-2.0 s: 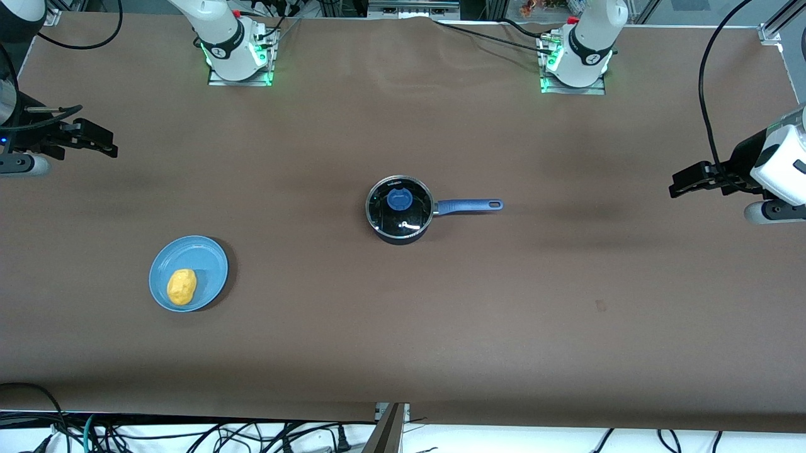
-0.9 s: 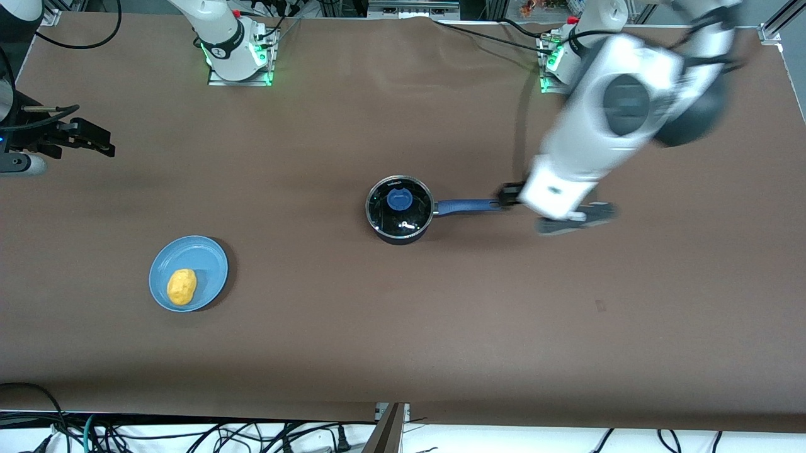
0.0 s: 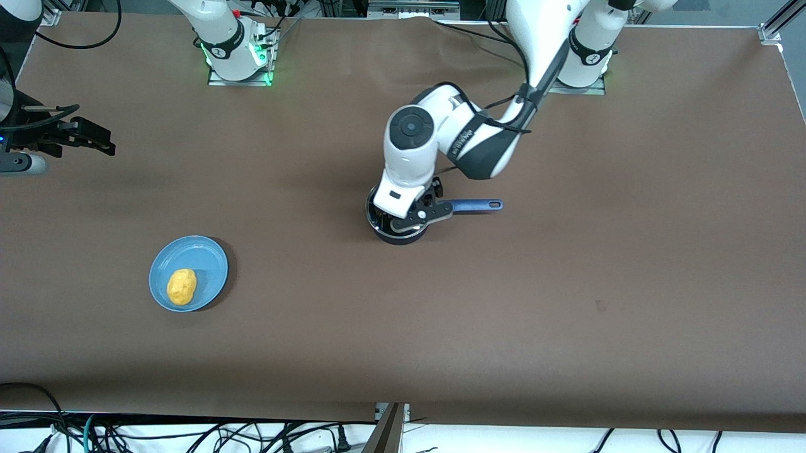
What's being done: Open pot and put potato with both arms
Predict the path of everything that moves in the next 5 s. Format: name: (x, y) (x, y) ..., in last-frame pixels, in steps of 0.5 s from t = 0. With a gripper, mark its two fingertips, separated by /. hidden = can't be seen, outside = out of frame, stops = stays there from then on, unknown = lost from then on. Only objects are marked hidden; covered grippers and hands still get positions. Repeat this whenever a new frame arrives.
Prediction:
glass lid with blue knob: (399, 206) (399, 206) (399, 207) (401, 208) (402, 209) (486, 251) (614, 266) (641, 262) (652, 260) stops
robot's left gripper: (389, 212)/(424, 201) (380, 203)/(414, 193) (381, 206)/(414, 196) (387, 207)/(410, 200) (389, 208)/(413, 202) (481, 245)/(509, 244) (616, 265)/(643, 272) (650, 258)/(674, 266) (647, 259)/(670, 267) (652, 248)/(687, 257) (666, 199)/(709, 202)
robot's right gripper: (63, 153)/(111, 151) (63, 153)/(111, 151) (63, 153)/(111, 151) (63, 151)/(112, 150) (63, 151)/(112, 149) (63, 151)/(111, 149) (63, 151)/(111, 149) (65, 152)/(113, 150) (82, 185)/(128, 183) (111, 246)/(152, 246) (142, 280)/(179, 282)

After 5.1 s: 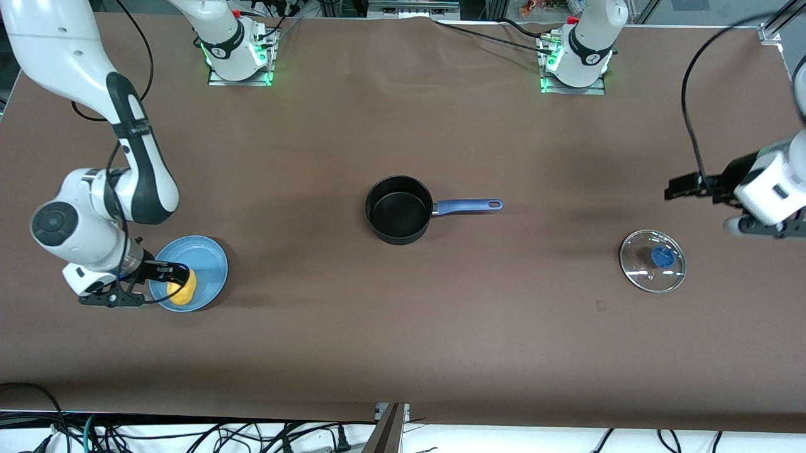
yellow potato: (181, 287) (181, 287) (182, 286) (204, 268) (282, 237) (381, 212) (397, 210) stops
robot's left gripper: (668, 193)/(712, 196) (668, 176)/(716, 177) stops
robot's right gripper: (144, 280)/(181, 282) (155, 283)/(191, 284) (168, 285)/(190, 285) (184, 272)/(208, 272) (269, 225)/(294, 230) (372, 206)/(393, 214) (384, 203)/(404, 210) (383, 205)/(405, 213) (363, 212)/(396, 226) (250, 205)/(291, 217) (117, 193)/(164, 196)

